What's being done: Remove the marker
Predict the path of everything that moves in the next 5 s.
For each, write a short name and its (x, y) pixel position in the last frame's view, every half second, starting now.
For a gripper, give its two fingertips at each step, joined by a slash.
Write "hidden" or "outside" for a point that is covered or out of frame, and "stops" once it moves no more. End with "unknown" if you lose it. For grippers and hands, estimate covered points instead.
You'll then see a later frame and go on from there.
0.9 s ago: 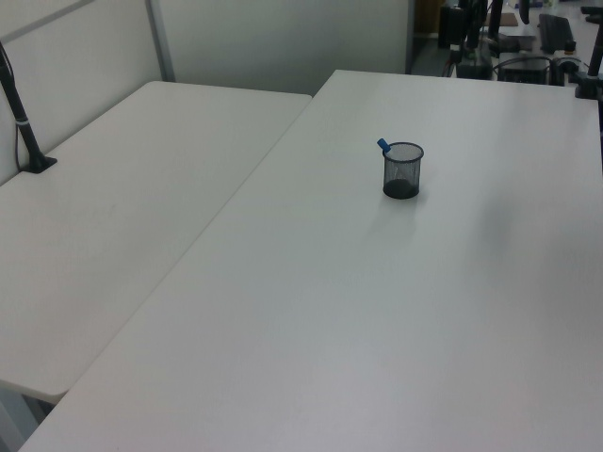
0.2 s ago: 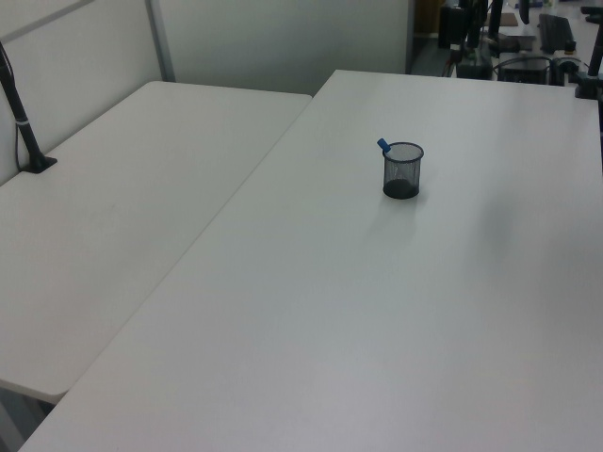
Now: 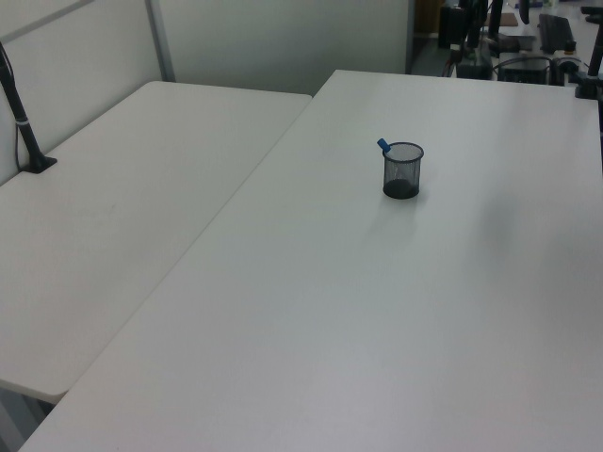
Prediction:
white marker with blue cap: (397, 165) (397, 165) (397, 165) (397, 165) (397, 165) (397, 165) (397, 165) (397, 164) (397, 163) (396, 159) (394, 138)
gripper: (472, 48)/(456, 62) (472, 48)/(456, 62) (469, 46)/(454, 58) (448, 61)/(433, 73) (427, 87)/(414, 101) (406, 121)/(397, 136) (398, 132)/(391, 145) (394, 142)/(390, 149) (392, 144)/(390, 148) (391, 142)/(389, 146) (387, 122)/(385, 126)

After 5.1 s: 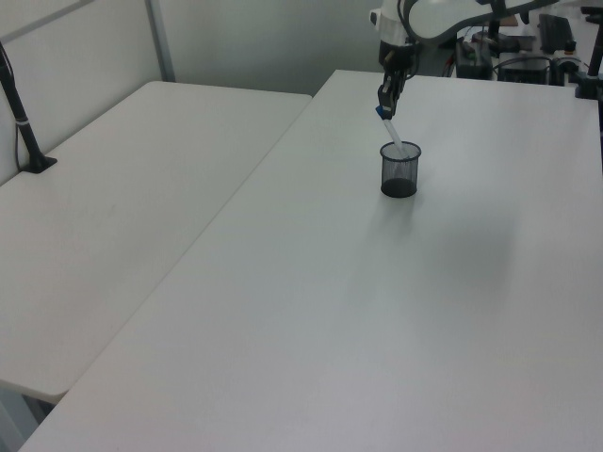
white marker with blue cap: (394, 134) (399, 127) (412, 118) (436, 143) (438, 189) (412, 239) (399, 278) (390, 319) (382, 353) (378, 375) (375, 394)
gripper: (389, 115)/(387, 118) (395, 108)/(393, 111) (408, 97)/(406, 99) (432, 116)/(431, 118) (436, 172)/(435, 176) (438, 202)/(437, 206) (428, 195)/(427, 201) (418, 180)/(415, 203) (415, 131)/(405, 151) (429, 82)/(415, 99) (437, 67)/(421, 83)

